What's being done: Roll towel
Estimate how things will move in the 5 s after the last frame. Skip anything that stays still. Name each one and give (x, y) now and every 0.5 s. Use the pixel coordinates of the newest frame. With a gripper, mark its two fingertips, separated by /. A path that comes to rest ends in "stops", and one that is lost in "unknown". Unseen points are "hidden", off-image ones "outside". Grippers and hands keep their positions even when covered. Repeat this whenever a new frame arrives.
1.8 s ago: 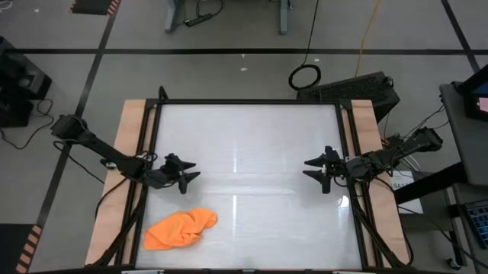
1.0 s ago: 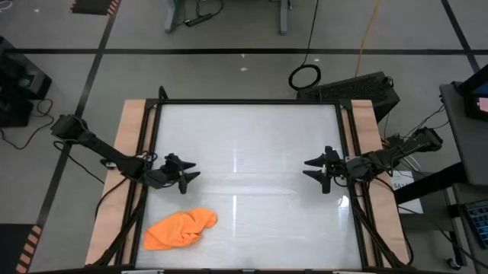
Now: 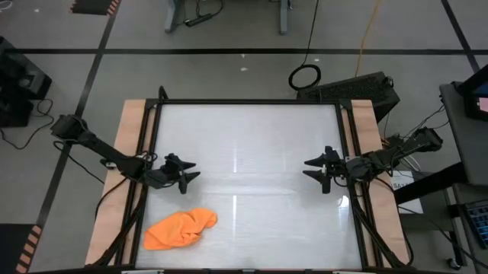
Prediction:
orange towel: (179, 229) (179, 229) (179, 229) (179, 229) (179, 229) (180, 229) (189, 228) (249, 191) (243, 186) (244, 179) (246, 172)
robot's left gripper: (196, 165)/(200, 174) (196, 165)/(200, 174) (196, 165)/(200, 174) (201, 178)/(202, 187) (195, 206)/(192, 217) (197, 216)/(195, 227) (205, 223)/(205, 224) (247, 175)/(247, 176) (252, 182)/(252, 182) (250, 160)/(249, 162) (244, 137)/(245, 149)

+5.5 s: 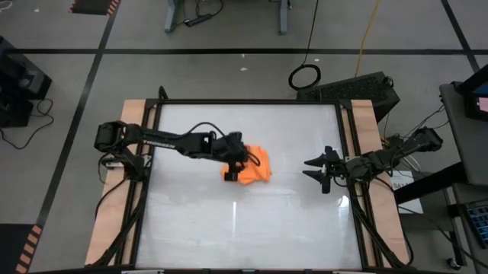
orange towel: (247, 164) (250, 162) (252, 161) (253, 160) (253, 158) (253, 166) (251, 185) (253, 188) stops
robot's left gripper: (250, 156)/(248, 169) (257, 180)/(256, 191) (260, 174)/(262, 183) (260, 170)/(262, 177) (264, 169)/(265, 172) (265, 183)/(265, 183) (259, 190)/(259, 190) (254, 181)/(254, 181) stops
robot's right gripper: (303, 171)/(304, 163) (303, 172)/(304, 163) (303, 172)/(304, 163) (303, 172)/(304, 163) (303, 172)/(304, 163) (303, 172)/(304, 163) (303, 171)/(304, 163) (301, 175)/(300, 166) (289, 182)/(289, 172) (266, 183)/(268, 173) (264, 183)/(265, 177)

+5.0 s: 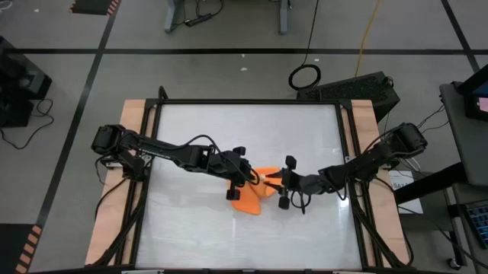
orange towel: (255, 187) (257, 185) (263, 184) (271, 185) (273, 183) (274, 182) (274, 181) (270, 183) (262, 187) (254, 171) (255, 146)
robot's left gripper: (255, 178)/(255, 178) (256, 171)/(256, 171) (251, 152)/(251, 155) (260, 187)/(259, 190) (280, 218)/(277, 223) (287, 210)/(285, 214) (282, 204)/(281, 205) (273, 201)/(273, 201) (249, 178)/(249, 178) (228, 145)/(228, 145) (232, 100)/(232, 100)
robot's right gripper: (264, 183)/(265, 177) (269, 181)/(269, 181) (282, 184)/(282, 183) (286, 170)/(286, 170) (286, 169)/(286, 169) (285, 169)/(285, 169) (286, 171)/(286, 171) (290, 180)/(290, 180) (291, 194)/(291, 194) (299, 168)/(299, 168) (305, 120)/(305, 120)

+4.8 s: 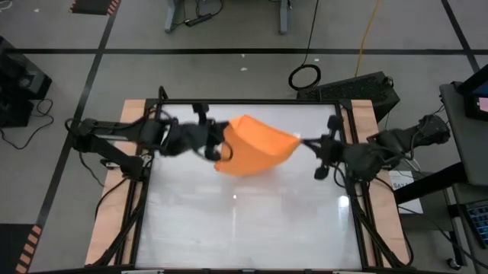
orange towel: (255, 146) (256, 147) (255, 155) (252, 166) (250, 170) (250, 171) (250, 172) (250, 173) (250, 180) (248, 183) (247, 185)
robot's left gripper: (228, 120)/(228, 120) (235, 118)/(235, 118) (227, 172)/(227, 172) (225, 197)/(225, 197) (220, 202)/(218, 207) (223, 206)/(219, 215) (224, 204)/(223, 210) (221, 206)/(221, 206) (215, 218)/(215, 218) (212, 222)/(212, 222) (212, 219)/(209, 225)
robot's right gripper: (301, 140)/(301, 140) (303, 128)/(303, 128) (293, 180)/(293, 180) (283, 201)/(283, 201) (281, 210)/(281, 210) (280, 215)/(280, 215) (280, 216)/(280, 216) (280, 218)/(280, 218) (284, 223)/(282, 219) (285, 223)/(281, 214) (273, 191)/(273, 181)

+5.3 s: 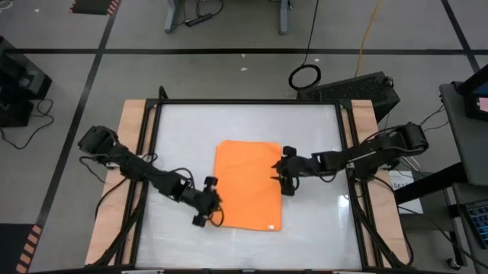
robot's left gripper: (222, 202)/(220, 210) (230, 184)/(229, 191) (232, 172)/(230, 179) (233, 159)/(230, 165) (240, 177)/(237, 185) (235, 190)/(234, 198) (229, 188)/(227, 195) (226, 180)/(222, 186) (223, 176)/(218, 181) (227, 175)/(222, 181) (224, 172)/(220, 179)
robot's right gripper: (271, 177)/(271, 168) (271, 172)/(272, 164) (278, 185)/(279, 177) (275, 196)/(278, 189) (277, 191)/(280, 183) (272, 173)/(274, 164) (279, 174)/(280, 165) (283, 189)/(285, 181) (285, 201)/(287, 194) (283, 187)/(285, 178) (283, 181)/(285, 173)

